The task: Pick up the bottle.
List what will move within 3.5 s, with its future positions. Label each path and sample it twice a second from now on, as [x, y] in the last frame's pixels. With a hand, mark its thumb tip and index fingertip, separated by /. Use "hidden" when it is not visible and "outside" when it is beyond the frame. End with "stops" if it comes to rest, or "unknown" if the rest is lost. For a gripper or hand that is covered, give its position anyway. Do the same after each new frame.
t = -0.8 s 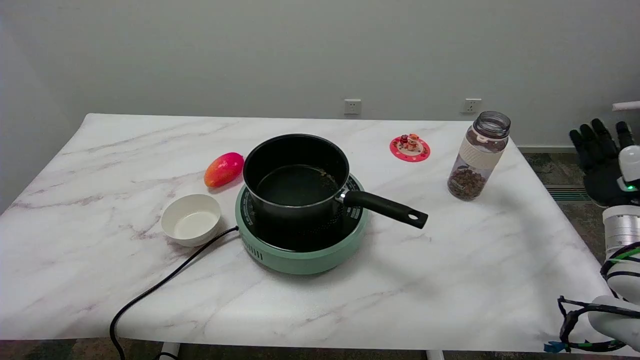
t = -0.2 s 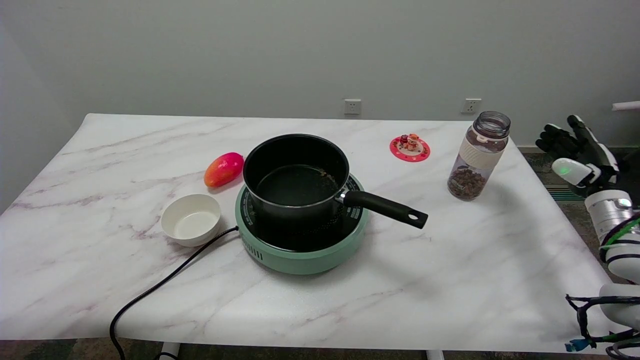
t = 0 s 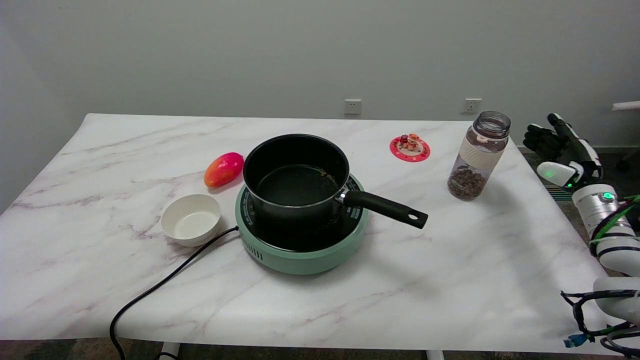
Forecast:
clear bottle with beige sleeve: [479, 156] [479, 156] [479, 156] [479, 156] [480, 157] [478, 151] [472, 135] [458, 109]
right robot hand: [540, 169]/[552, 116] [517, 176]/[514, 121] [500, 175]/[498, 124] [475, 174]/[479, 126] [459, 170]/[466, 133] [454, 163]/[462, 133] [447, 152]/[456, 120] [432, 134]/[438, 94]

